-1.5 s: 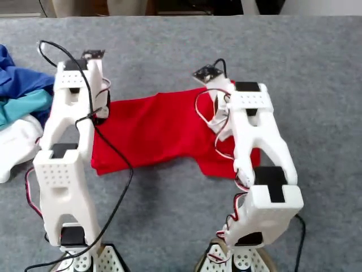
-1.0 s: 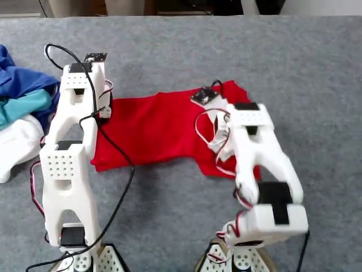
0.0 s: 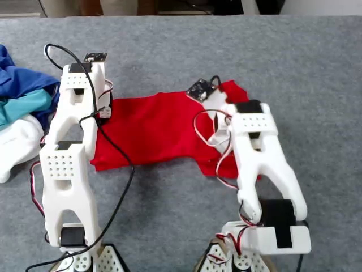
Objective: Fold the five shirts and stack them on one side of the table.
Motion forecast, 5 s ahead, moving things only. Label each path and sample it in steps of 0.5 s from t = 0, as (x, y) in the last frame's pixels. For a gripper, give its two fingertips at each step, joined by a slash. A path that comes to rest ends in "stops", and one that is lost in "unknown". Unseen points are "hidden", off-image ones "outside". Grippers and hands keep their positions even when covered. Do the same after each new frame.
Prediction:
left gripper: (100, 105)/(104, 105) (100, 105)/(104, 105) (100, 105)/(104, 105) (100, 105)/(104, 105) (93, 99)/(97, 99) (93, 90)/(109, 90) (90, 92)/(102, 91) (87, 92)/(97, 91) (87, 92)/(98, 91) (92, 96)/(104, 95) (98, 100)/(109, 99)
right gripper: (221, 142)/(231, 136) (223, 127)/(232, 121) (225, 111)/(234, 105) (227, 95)/(235, 90) (230, 91)/(235, 88) (229, 85)/(236, 82) (230, 88)/(236, 85) (231, 88)/(237, 86) (240, 84)/(247, 81) (251, 82)/(260, 78) (251, 98)/(262, 93)

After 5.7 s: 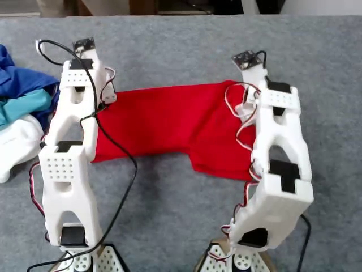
left gripper: (102, 100)/(107, 99) (103, 101)/(108, 100) (100, 102)/(106, 101) (99, 112)/(109, 112) (101, 124)/(111, 124) (99, 120)/(108, 120) (95, 106)/(101, 105) (96, 103)/(100, 102) (92, 101)/(97, 100) (84, 102)/(89, 101) (84, 102)/(89, 101)
right gripper: (245, 117)/(255, 112) (254, 121)/(262, 116) (250, 111)/(259, 105) (240, 98)/(249, 92) (237, 91)/(243, 87) (240, 87)/(247, 83) (246, 86)/(255, 82) (253, 100)/(262, 95) (245, 151)/(254, 144) (231, 178)/(234, 165) (229, 182)/(231, 169)

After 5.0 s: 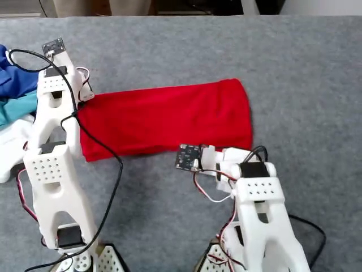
right gripper: (229, 182)/(231, 169) (225, 185)/(227, 172) (224, 181)/(225, 172) (224, 170)/(225, 166) (224, 155)/(225, 151) (224, 124)/(225, 121) (227, 112)/(229, 106) (233, 112)/(235, 102) (232, 141)/(233, 129) (226, 172)/(227, 159) (224, 179)/(224, 169)

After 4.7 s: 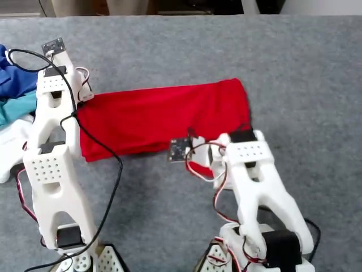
right gripper: (225, 180)/(225, 167) (223, 178)/(223, 171) (223, 162)/(223, 156) (223, 146)/(223, 141) (223, 129)/(223, 125) (223, 112)/(223, 108) (223, 95)/(223, 91) (230, 118)/(229, 106) (234, 162)/(234, 147) (229, 170)/(228, 156) (223, 179)/(222, 164)

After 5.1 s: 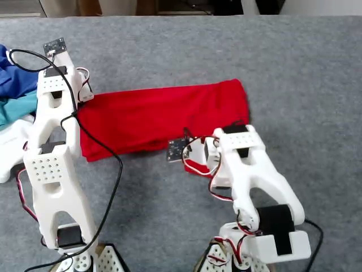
red shirt: (170, 124) (170, 124) (170, 125) (169, 124) (165, 120) (163, 117) (162, 117) (159, 113) stops
left gripper: (84, 102)/(89, 101) (84, 102)/(89, 101) (84, 102)/(89, 101) (84, 102)/(89, 101) (84, 102)/(89, 101) (84, 102)/(89, 101) (84, 102)/(89, 101) (84, 102)/(89, 101) (85, 102)/(89, 101) (83, 103)/(91, 102) (96, 104)/(107, 103)
right gripper: (222, 181)/(221, 165) (219, 178)/(218, 165) (218, 175)/(218, 169) (220, 157)/(220, 153) (217, 126)/(217, 122) (215, 105)/(214, 101) (213, 105)/(211, 100) (209, 104)/(209, 100) (217, 98)/(218, 92) (218, 98)/(221, 89) (221, 104)/(228, 95)

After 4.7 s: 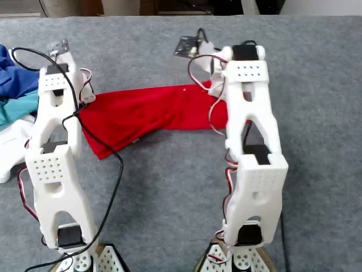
left gripper: (83, 104)/(92, 102) (104, 105)/(117, 103) (112, 135)/(124, 134) (108, 147)/(119, 147) (102, 154)/(111, 154) (121, 139)/(130, 139) (147, 123)/(155, 122) (169, 125)/(176, 124) stops
right gripper: (219, 98)/(223, 87) (223, 108)/(231, 100) (224, 110)/(233, 103) (227, 108)/(236, 101) (230, 105)/(239, 98) (229, 107)/(238, 99) (228, 106)/(237, 99) (229, 99)/(238, 91) (227, 97)/(236, 89) (227, 95)/(235, 89) (227, 94)/(234, 88)

